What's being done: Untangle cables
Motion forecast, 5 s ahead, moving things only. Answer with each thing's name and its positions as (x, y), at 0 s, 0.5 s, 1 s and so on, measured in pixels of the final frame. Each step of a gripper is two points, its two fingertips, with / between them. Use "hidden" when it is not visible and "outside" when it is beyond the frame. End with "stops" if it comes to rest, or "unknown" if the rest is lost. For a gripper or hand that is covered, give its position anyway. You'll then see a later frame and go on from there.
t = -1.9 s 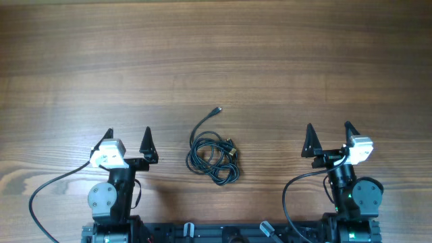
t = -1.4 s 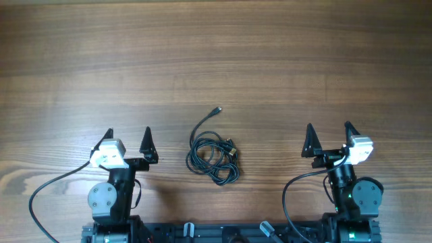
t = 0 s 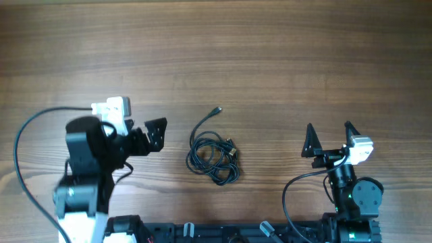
tangled black cable bundle: (213, 154) (213, 154) (213, 154) (213, 154) (217, 151) (233, 122) (244, 95) (255, 79) (262, 80) (268, 82) (270, 81)
robot's left gripper: (133, 122)/(164, 120) (168, 136)/(197, 136) (176, 147)/(204, 151) (181, 140)/(205, 152) (202, 145)/(203, 145) (218, 111)/(218, 111) (234, 89)/(234, 90) (239, 73)/(239, 73) (256, 80)/(256, 80) (258, 82)/(258, 82) (266, 84)/(266, 84)
robot's right gripper: (310, 124)/(346, 122) (311, 124)/(346, 122) (311, 124)/(344, 123) (303, 127)/(334, 122) (313, 125)/(314, 125) (299, 119)/(300, 119) (269, 99)/(279, 103) (260, 97)/(267, 109) (268, 89)/(272, 100) (275, 86)/(278, 93) (277, 88)/(278, 91)

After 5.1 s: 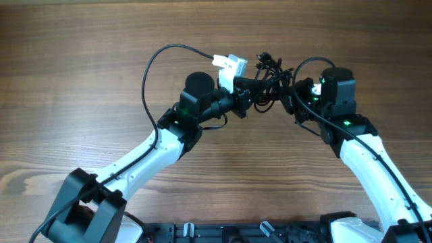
tangled black cable bundle: (271, 81) (257, 76) (232, 69) (227, 73) (215, 59) (236, 59) (239, 54) (246, 56) (252, 57) stops
robot's left gripper: (266, 84)/(266, 84) (242, 73)/(242, 73) (211, 54)/(211, 54) (209, 48)/(209, 48) (203, 46)/(203, 46) (218, 45)/(219, 45) (218, 40)/(218, 40) (234, 46)/(234, 46) (234, 45)/(234, 45) (239, 45)/(239, 45) (248, 49)/(248, 49)
robot's right gripper: (278, 89)/(278, 90) (269, 85)/(269, 85) (250, 90)/(250, 90) (249, 102)/(249, 102) (247, 93)/(256, 90) (250, 84)/(259, 90) (243, 82)/(251, 96) (246, 72)/(251, 83) (250, 71)/(252, 81) (255, 71)/(256, 75) (258, 70)/(257, 79)

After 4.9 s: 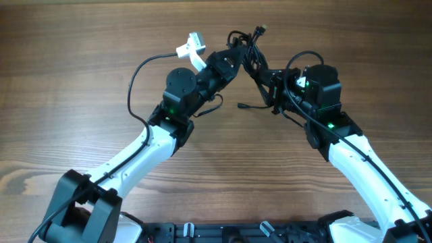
tangled black cable bundle: (252, 59) (253, 61) (241, 64) (230, 64) (230, 66) (247, 70) (249, 68) (248, 70) (244, 76) (240, 77) (236, 77)
robot's left gripper: (244, 47)/(244, 47) (243, 50)/(244, 50) (221, 47)/(221, 47) (212, 44)/(212, 44) (212, 44)/(212, 44) (239, 51)/(239, 51) (243, 53)/(243, 53) (245, 54)/(245, 54) (231, 50)/(231, 50) (202, 39)/(202, 39) (233, 46)/(233, 46)
robot's right gripper: (258, 71)/(257, 79) (260, 76)/(260, 78) (255, 77)/(255, 78) (246, 85)/(247, 85) (240, 79)/(252, 95) (245, 72)/(247, 86) (251, 73)/(251, 77) (256, 76)/(256, 77) (247, 88)/(247, 88) (233, 100)/(244, 95) (250, 72)/(251, 85)

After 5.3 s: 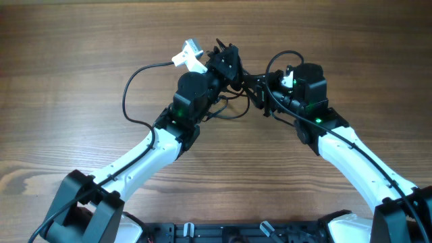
tangled black cable bundle: (234, 77) (238, 80) (235, 75) (218, 67) (210, 65) (221, 72) (217, 87) (222, 92) (232, 90) (237, 82) (243, 74)
robot's left gripper: (236, 48)/(236, 48) (243, 52)/(244, 52) (216, 44)/(216, 44) (208, 42)/(208, 42) (187, 35)/(187, 34) (195, 53)/(195, 53) (208, 79)/(208, 79) (213, 82)/(213, 82) (226, 85)/(226, 90) (211, 73)/(213, 96) (232, 79)/(240, 108)
robot's right gripper: (243, 78)/(243, 84) (244, 75)/(244, 76) (234, 73)/(234, 73) (226, 99)/(227, 99) (220, 92)/(226, 92) (234, 69)/(241, 73) (232, 68)/(233, 76) (226, 71)/(227, 83) (227, 77)/(227, 77) (244, 53)/(244, 54) (246, 49)/(245, 50)

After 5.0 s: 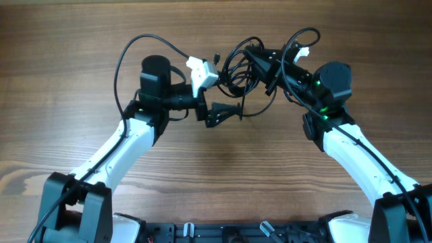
tangled black cable bundle: (243, 74) (243, 75) (230, 69) (212, 57) (203, 45) (211, 46) (212, 55) (212, 67) (222, 59) (230, 60) (222, 64)
robot's left gripper: (232, 79)/(240, 108) (236, 77)/(236, 78) (212, 66)/(212, 66) (202, 60)/(202, 61) (204, 52)/(204, 52) (213, 55)/(213, 56) (212, 63)/(213, 63) (206, 75)/(206, 76) (214, 64)/(215, 64) (222, 66)/(223, 66) (213, 67)/(213, 68)
robot's right gripper: (246, 49)/(245, 50) (246, 50)/(246, 51) (246, 49)/(246, 70) (239, 58)/(245, 61) (239, 61)/(243, 62) (229, 64)/(231, 66) (230, 68)/(234, 71) (234, 71)/(236, 66) (228, 77)/(231, 78) (237, 65)/(242, 71) (247, 65)/(252, 71)

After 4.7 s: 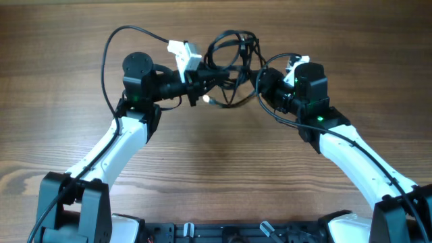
tangled black cable bundle: (234, 65) (215, 63) (219, 66) (223, 70) (220, 69) (217, 69) (215, 72) (243, 83) (249, 87) (240, 84) (205, 75)
robot's left gripper: (227, 71)/(227, 72) (207, 68)/(207, 68) (213, 83)/(213, 84) (218, 73)/(218, 74) (238, 96)/(239, 96) (190, 85)/(190, 85) (183, 76)/(183, 76) (220, 84)/(220, 84) (234, 87)/(234, 88) (234, 84)/(235, 84) (193, 81)/(194, 81)
robot's right gripper: (251, 73)/(259, 82) (242, 61)/(246, 63) (248, 48)/(256, 45) (235, 66)/(251, 52) (262, 40)/(290, 38) (293, 28)/(330, 25) (243, 77)/(262, 60) (243, 73)/(248, 63) (235, 80)/(244, 71) (237, 74)/(237, 74) (238, 77)/(238, 76)

